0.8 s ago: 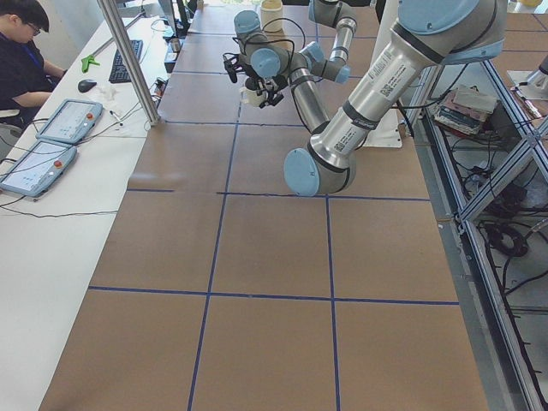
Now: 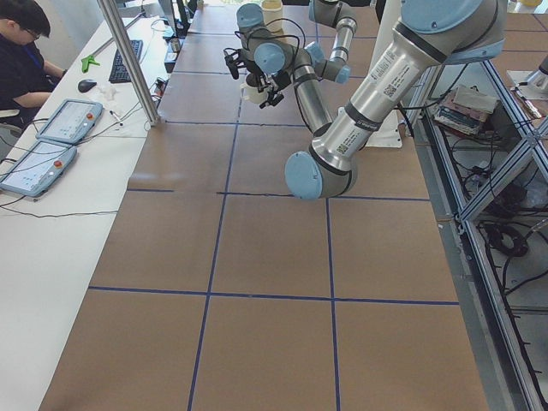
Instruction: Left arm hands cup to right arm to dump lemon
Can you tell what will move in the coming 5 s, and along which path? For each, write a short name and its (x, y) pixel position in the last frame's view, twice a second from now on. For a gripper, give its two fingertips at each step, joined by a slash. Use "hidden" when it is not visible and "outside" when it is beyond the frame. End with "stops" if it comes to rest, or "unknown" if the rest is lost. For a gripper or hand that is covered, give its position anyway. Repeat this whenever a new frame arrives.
white mug: (254, 90) (243, 107) (236, 128) (243, 157) (249, 186) (255, 204) (260, 214) (260, 218) (261, 222) (261, 223) hidden
robot's left gripper: (261, 93)/(260, 92) (250, 105)/(249, 104) (234, 131)/(234, 130) (234, 164)/(235, 163) (247, 192)/(247, 191) (257, 215)/(257, 214) (262, 218)/(262, 217) (260, 225)/(260, 223) (257, 231)/(259, 216) (243, 253)/(253, 231) (250, 274)/(259, 248)
robot's right gripper: (259, 108)/(249, 94) (259, 108)/(250, 94) (255, 106)/(246, 92) (243, 99)/(236, 87) (235, 85)/(228, 74) (235, 55)/(232, 49) (244, 34)/(241, 28) (251, 23)/(248, 16) (256, 22)/(253, 14) (265, 13)/(262, 6) (282, 5)/outside

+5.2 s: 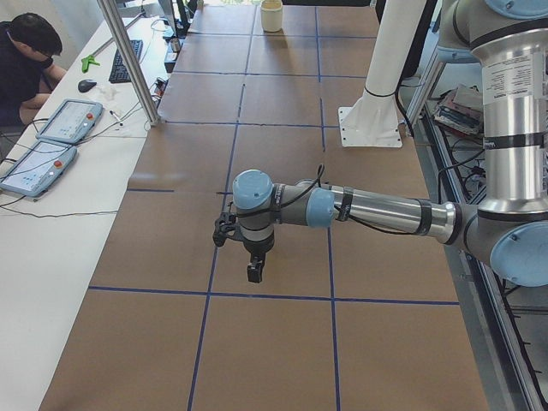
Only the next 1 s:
robot's left gripper: (258, 280)/(265, 252) (265, 291)/(271, 262) (266, 292)/(272, 263)

